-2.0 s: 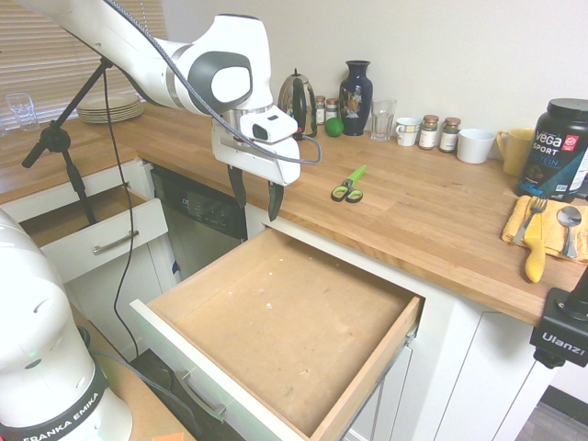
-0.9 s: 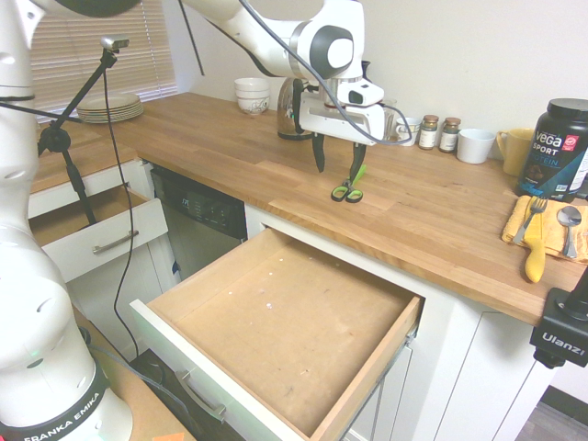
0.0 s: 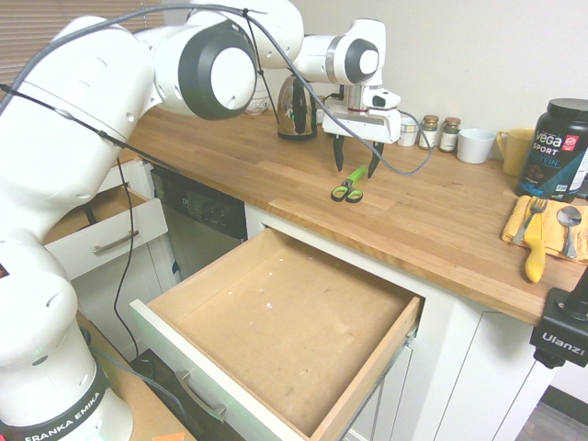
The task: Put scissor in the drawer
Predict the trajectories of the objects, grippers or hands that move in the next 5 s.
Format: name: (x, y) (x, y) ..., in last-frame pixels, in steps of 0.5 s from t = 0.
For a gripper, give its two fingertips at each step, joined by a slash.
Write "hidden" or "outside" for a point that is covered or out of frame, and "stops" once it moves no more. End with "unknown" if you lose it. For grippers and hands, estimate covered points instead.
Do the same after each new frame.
green and black scissors: (350, 185) (350, 185) (350, 185) (352, 185) (354, 186) (357, 169) (362, 188) stops
gripper: (370, 176)/(344, 169) (368, 183)/(342, 176) (371, 183)/(346, 176) (366, 181)/(351, 178) (361, 180)/(356, 178) (363, 167)/(361, 166) (365, 150)/(365, 150) (367, 146)/(367, 146) (371, 147)/(371, 147) (368, 163)/(359, 161) (367, 179)/(345, 173)

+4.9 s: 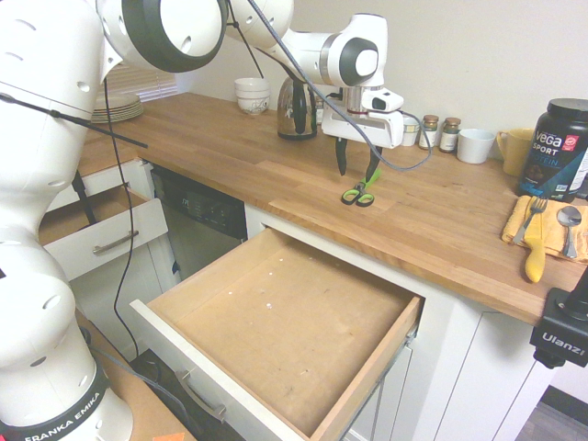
green and black scissors: (362, 188) (362, 188) (362, 188) (362, 188) (362, 188) (362, 188) (362, 188) (360, 188) (359, 187) (360, 178) (361, 169)
gripper: (366, 178)/(348, 173) (369, 182)/(342, 173) (371, 185)/(345, 177) (373, 186)/(346, 178) (371, 190)/(345, 181) (373, 188)/(347, 180) (375, 188)/(349, 180) (366, 187)/(353, 183) (361, 185)/(358, 184) (360, 181)/(358, 181) (363, 167)/(361, 167)

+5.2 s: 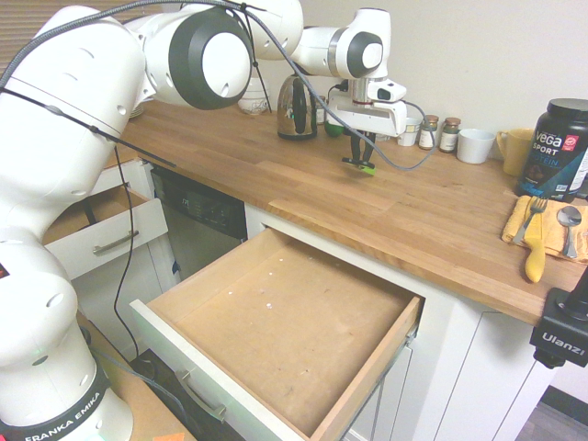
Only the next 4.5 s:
green and black scissors: (361, 165) (363, 152) (349, 152) (330, 155) (288, 199) (261, 237) (260, 270) (264, 304) (268, 322) (271, 330)
gripper: (363, 162)/(361, 161) (367, 147)/(364, 147) (355, 138)/(353, 137) (332, 153)/(329, 152) (292, 194)/(290, 193) (263, 238)/(261, 237) (271, 269)/(268, 268) (271, 298)/(269, 297) (275, 312)/(273, 310) (277, 313)/(275, 312)

